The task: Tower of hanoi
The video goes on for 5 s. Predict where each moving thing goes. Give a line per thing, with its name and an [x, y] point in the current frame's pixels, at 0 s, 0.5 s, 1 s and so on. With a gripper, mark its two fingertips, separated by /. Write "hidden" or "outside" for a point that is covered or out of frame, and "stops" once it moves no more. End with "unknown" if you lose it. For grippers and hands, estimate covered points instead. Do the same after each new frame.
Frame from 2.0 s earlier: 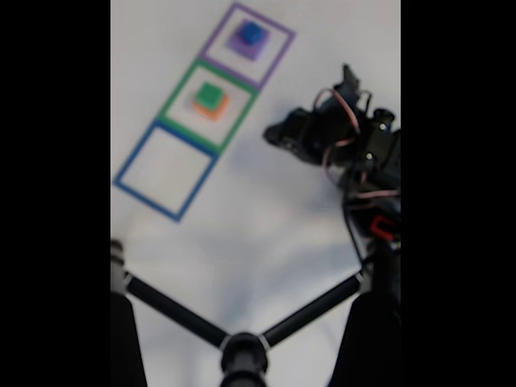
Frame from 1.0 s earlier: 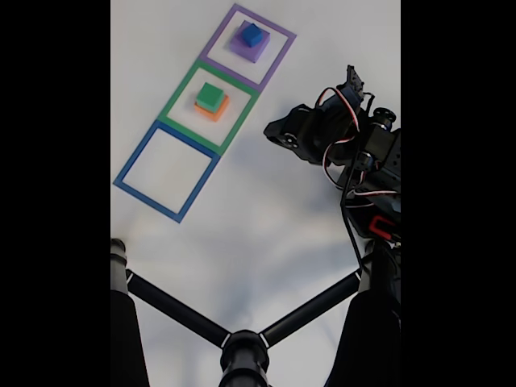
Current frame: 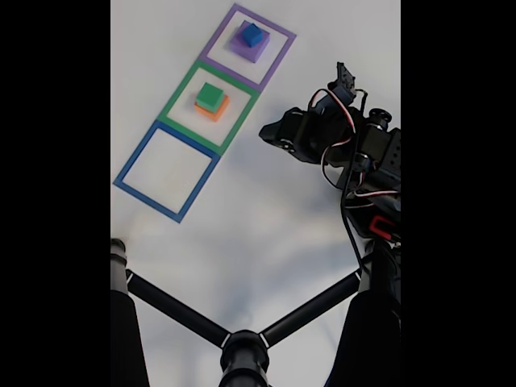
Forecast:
black robot gripper: [260, 135]/[264, 128] [263, 84]/[266, 78] [282, 41]/[282, 34] [292, 41]/[300, 33] [269, 54]/[305, 35] [255, 49]/[291, 30] [248, 50]/[283, 31] [240, 47]/[274, 28] [236, 42]/[268, 24] [235, 41]/[262, 26] [239, 40]/[260, 27]

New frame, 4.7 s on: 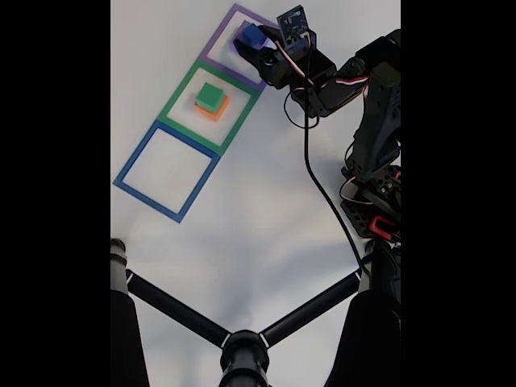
small blue cube: [254, 36] [255, 35] [259, 32] [276, 37] [285, 61] [252, 76] [218, 87] [214, 90] [209, 92] stops
black robot gripper: [235, 41]/[260, 27] [241, 39]/[260, 27] [249, 36]/[264, 24] [266, 45]/[282, 29] [275, 71]/[293, 51] [243, 85]/[259, 66] [210, 95]/[224, 78] [206, 97]/[218, 81] [198, 101]/[213, 82] [189, 91]/[209, 63] [212, 73]/[236, 42]

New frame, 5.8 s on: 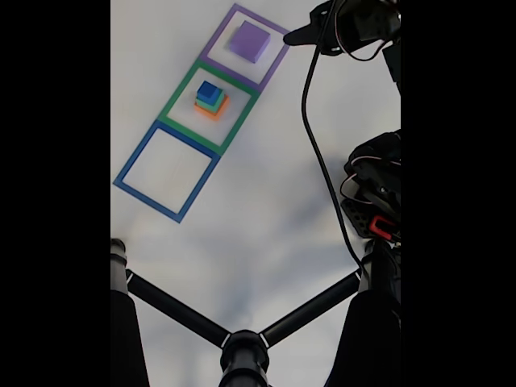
large purple block: [250, 42] [250, 42] [250, 42] [250, 42] [249, 42] [248, 42] [248, 41] [248, 37] [249, 32] hidden [249, 32]
black robot gripper: [285, 39]/[312, 13] [267, 45]/[301, 19] [250, 51]/[290, 25] [233, 55]/[276, 28] [224, 58]/[266, 29] [223, 56]/[262, 30] [229, 50]/[262, 30] [233, 47]/[264, 30] [233, 33]/[265, 19] [235, 10]/[266, 0] [235, 49]/[263, 17]

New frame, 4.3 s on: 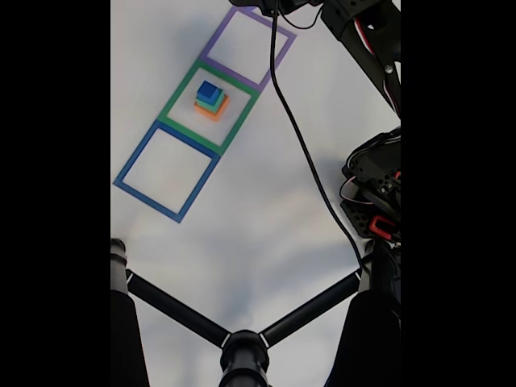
large purple block: hidden [258, 10] [236, 64] [195, 115] [173, 145] [173, 156] [173, 161] [172, 164] stops
black robot gripper: [231, 1]/[263, 0] [243, 24]/[272, 0] [224, 86]/[249, 41] [187, 138]/[205, 90] [169, 166]/[180, 125] [170, 175]/[179, 136] [170, 180]/[179, 142] [169, 186]/[177, 145] [162, 184]/[170, 141] [163, 143]/[174, 112] [243, 85]/[251, 71]

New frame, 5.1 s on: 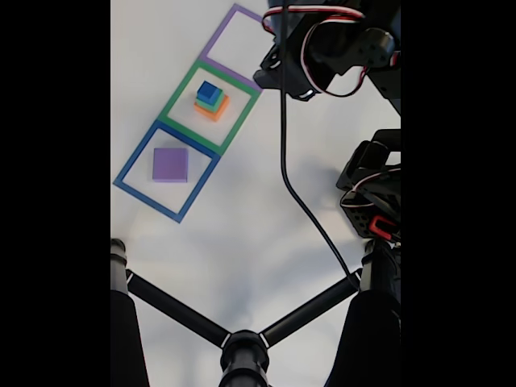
black robot gripper: [254, 77]/[261, 65] [263, 80]/[291, 48] [236, 91]/[265, 53] [206, 102]/[236, 59] [199, 118]/[226, 72] [197, 123]/[223, 79] [192, 122]/[217, 79] [190, 121]/[213, 82] [191, 117]/[211, 83] [192, 109]/[209, 82] [193, 101]/[207, 82]

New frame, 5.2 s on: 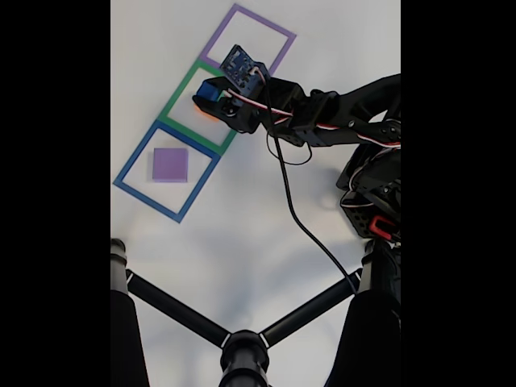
small blue cube: [208, 92] [197, 79] [185, 67] [191, 67] [213, 91] [212, 113] [195, 134] [181, 148] [173, 153] [168, 156] [168, 157]
black robot gripper: [193, 98]/[205, 81] [182, 86]/[194, 69] [171, 75]/[183, 56] [178, 77]/[191, 53] [199, 104]/[211, 78] [198, 126]/[207, 100] [182, 145]/[189, 122] [169, 158]/[175, 136] [161, 162]/[166, 143] [157, 164]/[161, 146] [156, 166]/[160, 147]

